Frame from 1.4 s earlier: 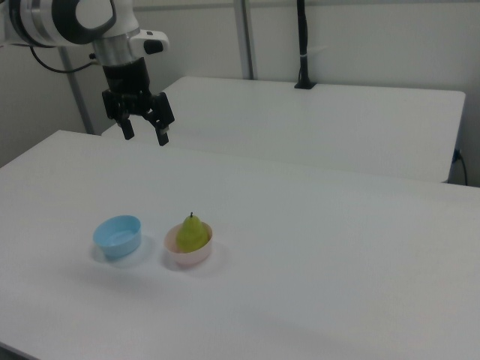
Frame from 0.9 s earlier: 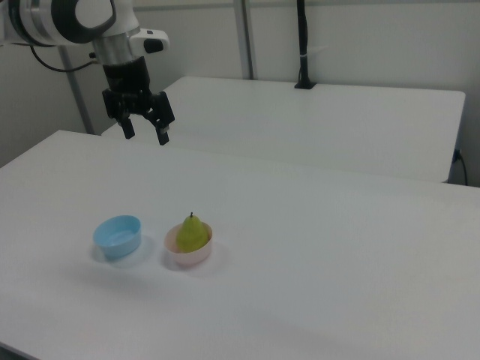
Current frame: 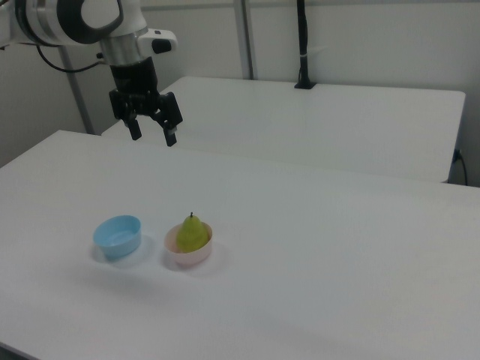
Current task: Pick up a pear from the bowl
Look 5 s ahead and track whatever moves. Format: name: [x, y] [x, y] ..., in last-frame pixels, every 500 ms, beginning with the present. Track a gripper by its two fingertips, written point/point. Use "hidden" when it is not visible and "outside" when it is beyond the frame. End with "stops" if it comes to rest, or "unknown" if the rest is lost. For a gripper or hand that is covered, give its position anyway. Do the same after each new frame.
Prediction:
green pear: [192, 235] [192, 235] [192, 235] [192, 235] [192, 235] [192, 235] [190, 235] [188, 231] [185, 223] [182, 215] [207, 222]
gripper: [172, 145]/[140, 139] [184, 158]/[150, 153] [192, 185]/[159, 180] [205, 211]/[172, 206] [203, 231]/[172, 227] [206, 239]/[177, 236] [204, 240]/[177, 237] [200, 240]/[177, 238] [200, 239]/[177, 237] [193, 220]/[169, 218] [199, 191]/[175, 189]

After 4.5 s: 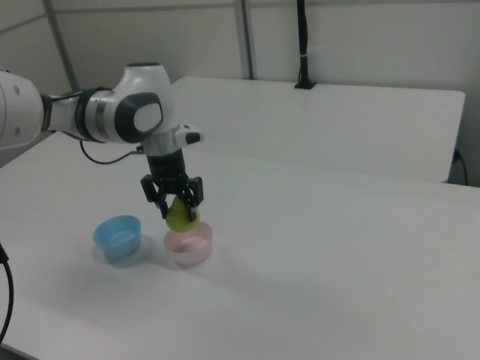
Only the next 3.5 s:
green pear: [181, 214] [208, 222] [234, 230] [260, 237] [268, 248] [272, 255] stops
gripper: [192, 219]/[168, 217] [200, 190]/[176, 188] [242, 206]/[215, 203] [273, 242]/[246, 237] [281, 258]/[255, 253] [289, 257]/[255, 250] [265, 221]/[230, 215] [211, 178]/[178, 174]

